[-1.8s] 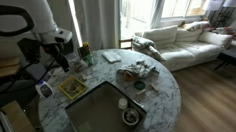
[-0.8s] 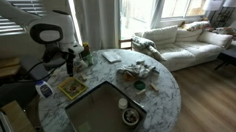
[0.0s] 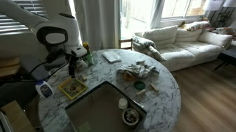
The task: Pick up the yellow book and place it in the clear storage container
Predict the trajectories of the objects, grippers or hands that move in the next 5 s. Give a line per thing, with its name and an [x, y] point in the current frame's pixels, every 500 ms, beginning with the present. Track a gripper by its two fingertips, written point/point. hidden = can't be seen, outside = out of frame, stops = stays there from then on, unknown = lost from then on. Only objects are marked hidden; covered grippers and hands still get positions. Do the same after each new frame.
gripper: [74, 78]/[75, 69] [77, 86]/[82, 77] [75, 85]/[80, 77] [74, 87]/[79, 79] [74, 87]/[79, 80] [76, 86]/[78, 83] [73, 85]/[77, 79] [68, 83]/[72, 75] [66, 84]/[69, 77] [67, 84]/[70, 77] [68, 83]/[71, 76]

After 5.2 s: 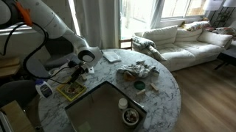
yellow book: [72, 89] [71, 91] [70, 93] [70, 94] [70, 93] [76, 90] [81, 87] [85, 85] [88, 83] [94, 73] [97, 58]
gripper: [69, 84]/[72, 77] [69, 83]/[71, 80] [71, 82]/[71, 82] [72, 83]/[74, 81] [72, 83]/[72, 83] [74, 82]/[74, 82] [80, 74]/[80, 74] [83, 70]/[83, 70] [82, 72]/[82, 72] [86, 62]/[86, 62] [89, 45]/[89, 45]

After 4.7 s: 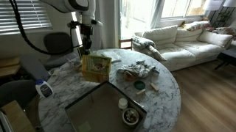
yellow book: [96, 68] [97, 54] [92, 44] [84, 35] [81, 34] [80, 35] [78, 36] [81, 40] [82, 43] [84, 45] [82, 49]
gripper: [87, 55]/[87, 55] [89, 41]/[89, 41] [84, 26]/[84, 26] [76, 17]/[76, 17] [69, 20]/[69, 20] [71, 21]/[70, 20] [73, 22]/[73, 22] [76, 26]/[76, 26] [79, 30]/[79, 30] [82, 31]/[82, 31] [81, 32]/[81, 32]

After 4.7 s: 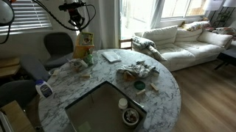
yellow book: [84, 45] [81, 52] stops
gripper: [82, 31]/[82, 32] [82, 31]/[79, 32] [84, 29]/[75, 31] [83, 30]/[73, 31] [82, 38]/[72, 34] [82, 47]/[74, 42] [79, 52]/[71, 47] [80, 57]/[73, 52] [81, 58]/[75, 53] [82, 58]/[77, 53] [82, 59]/[77, 54]

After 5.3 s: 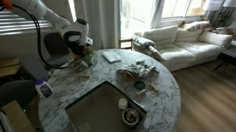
yellow book: [80, 53] [80, 54] [80, 52] [81, 49] [81, 46] [81, 44] [80, 48] [80, 50] [81, 50] [82, 51] [81, 53]
gripper: [81, 59]/[77, 54] [80, 58]/[80, 57] [81, 56]/[80, 55] [79, 50]/[79, 49] [78, 44]/[78, 44] [79, 40]/[78, 39] [77, 45]/[76, 44] [78, 46]/[77, 46] [80, 46]/[79, 45] [80, 48]/[80, 48] [80, 50]/[80, 50]

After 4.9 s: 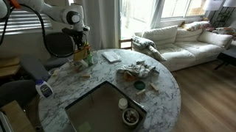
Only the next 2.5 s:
yellow book: [81, 53] [82, 54] [84, 54] [86, 56] stops
gripper: [80, 50]/[80, 50] [82, 51]/[81, 51] [84, 51]/[83, 51] [87, 49]/[84, 48] [89, 42]/[85, 39] [89, 38]/[83, 34]

